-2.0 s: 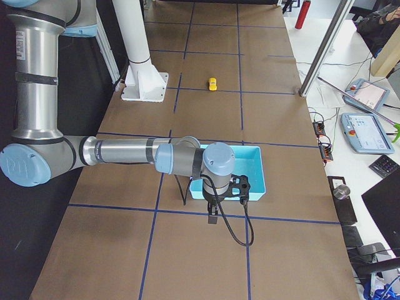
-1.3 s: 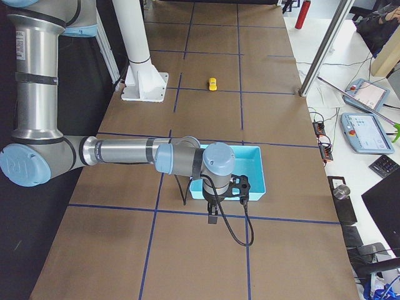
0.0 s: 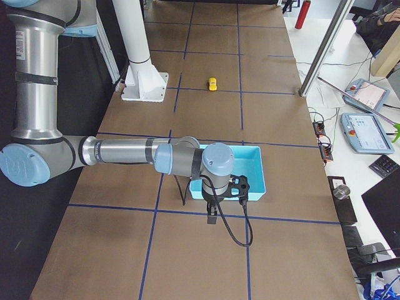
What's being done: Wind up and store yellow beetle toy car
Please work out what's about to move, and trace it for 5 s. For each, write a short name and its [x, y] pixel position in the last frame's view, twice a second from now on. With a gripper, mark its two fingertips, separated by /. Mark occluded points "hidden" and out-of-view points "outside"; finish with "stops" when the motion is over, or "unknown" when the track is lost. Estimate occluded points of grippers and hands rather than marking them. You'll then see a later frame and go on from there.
robot's left gripper: outside/[224, 4] [235, 8]/[229, 13] [240, 31]/[229, 34] [233, 48]/[221, 49] [228, 54]/[215, 55] [231, 67]/[217, 67] [225, 79]/[211, 78] [221, 82]/[208, 81] [220, 86]/[207, 85] [218, 89]/[205, 88] [220, 89]/[206, 89]

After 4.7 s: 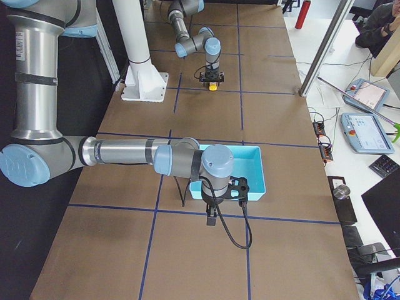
robot's left gripper: [219, 89]/[206, 88] [220, 89]/[207, 89] [220, 90]/[207, 90] [220, 91]/[208, 91] [217, 92]/[210, 92] [216, 89]/[209, 89] [214, 91]/[206, 91] [214, 95]/[207, 94] stops

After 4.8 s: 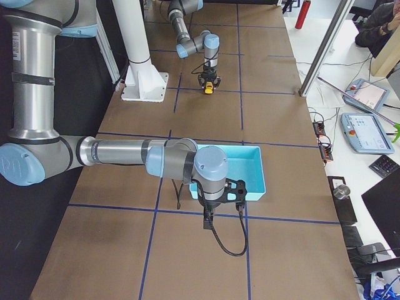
yellow beetle toy car: [209, 88] [209, 84] [209, 80] [209, 77] [205, 99] [202, 121] [198, 144] stops
robot's left gripper: [213, 95]/[206, 94] [213, 94]/[205, 93] [213, 89]/[206, 88] [213, 85]/[206, 85] [214, 83]/[206, 82] [219, 73]/[206, 72] [221, 60]/[209, 59] [221, 43]/[210, 44] [224, 23]/[214, 26] [223, 6]/[216, 11] [218, 3]/[216, 6]
robot's right gripper: [211, 199]/[209, 224] [211, 200]/[209, 224] [211, 200]/[209, 224] [211, 200]/[209, 224] [211, 200]/[209, 224] [210, 200]/[208, 224] [210, 199]/[208, 224] [215, 190]/[214, 214] [214, 160]/[215, 182] [208, 131]/[215, 149] [198, 111]/[210, 124]

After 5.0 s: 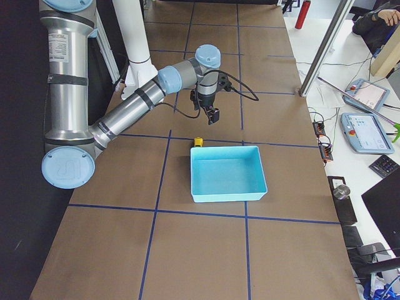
yellow beetle toy car: [198, 144] [198, 144] [198, 144] [198, 144] [197, 144] [197, 144] [197, 144] [197, 144] [198, 138] [198, 133] [199, 127]
robot's right gripper: [198, 111]/[210, 124] [191, 112]/[208, 120] [191, 125]/[208, 128] [190, 142]/[206, 144] [186, 141]/[202, 143] [184, 142]/[200, 144] [186, 144]/[202, 146] [189, 144]/[205, 146] [190, 143]/[203, 145] [192, 142]/[200, 143] [195, 126]/[204, 127]

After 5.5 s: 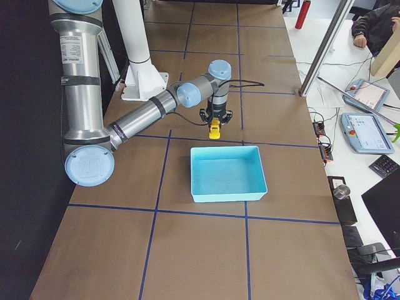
yellow beetle toy car: [215, 129] [218, 154] [220, 171] [221, 173] [222, 175] [223, 177] [222, 178] [221, 178] [221, 178] hidden hidden
robot's right gripper: [211, 128]/[220, 129] [215, 156]/[225, 157] [214, 171]/[224, 172] [212, 174]/[221, 174] [215, 173]/[224, 174] [219, 172]/[228, 173] [217, 171]/[232, 172] [224, 166]/[243, 169] [228, 163]/[247, 175] [229, 173]/[236, 193] [223, 190]/[225, 213]

